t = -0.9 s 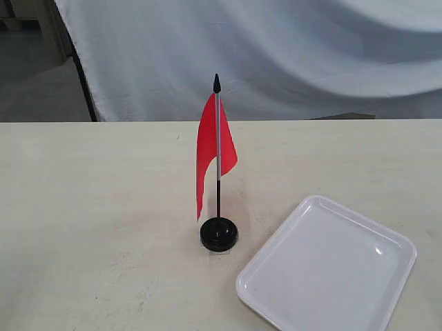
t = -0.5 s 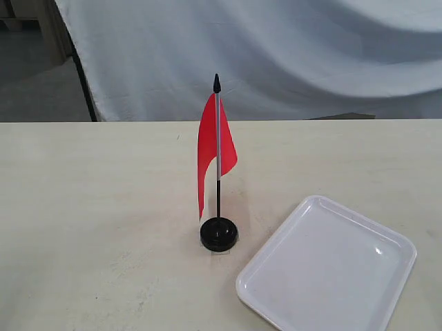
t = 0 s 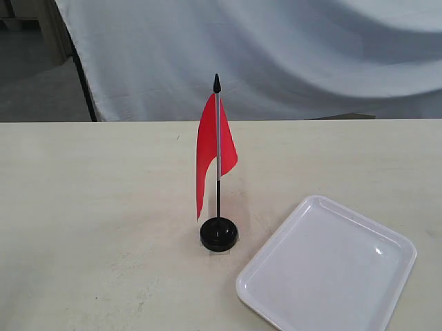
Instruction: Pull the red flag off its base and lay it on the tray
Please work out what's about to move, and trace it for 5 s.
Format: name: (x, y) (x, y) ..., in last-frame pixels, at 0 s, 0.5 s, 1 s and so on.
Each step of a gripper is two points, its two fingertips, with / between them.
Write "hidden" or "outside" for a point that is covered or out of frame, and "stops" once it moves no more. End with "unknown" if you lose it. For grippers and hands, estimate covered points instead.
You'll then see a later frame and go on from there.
red flag on a pole: (216, 145) (216, 145) (216, 145) (216, 145) (215, 145) (214, 145) (222, 129) (242, 99) (281, 176) (313, 250) (310, 255)
robot's right gripper: outside outside outside (323, 142)/(323, 142) (228, 205)/(270, 183) (194, 195)/(237, 170) (212, 185)/(214, 184) (259, 137)/(261, 135) (413, 169)/(413, 166) (378, 194)/(377, 192) (371, 235)/(370, 232)

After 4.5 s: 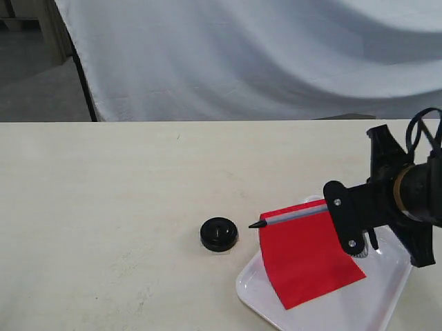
red flag on a pole: (313, 250) (310, 255) (307, 260) stops
robot's right gripper: (378, 194)/(377, 192) (371, 235)/(370, 232) (365, 258)/(356, 213) (324, 186)/(324, 186) (369, 221)/(369, 220) (424, 199)/(424, 199) outside outside outside outside outside

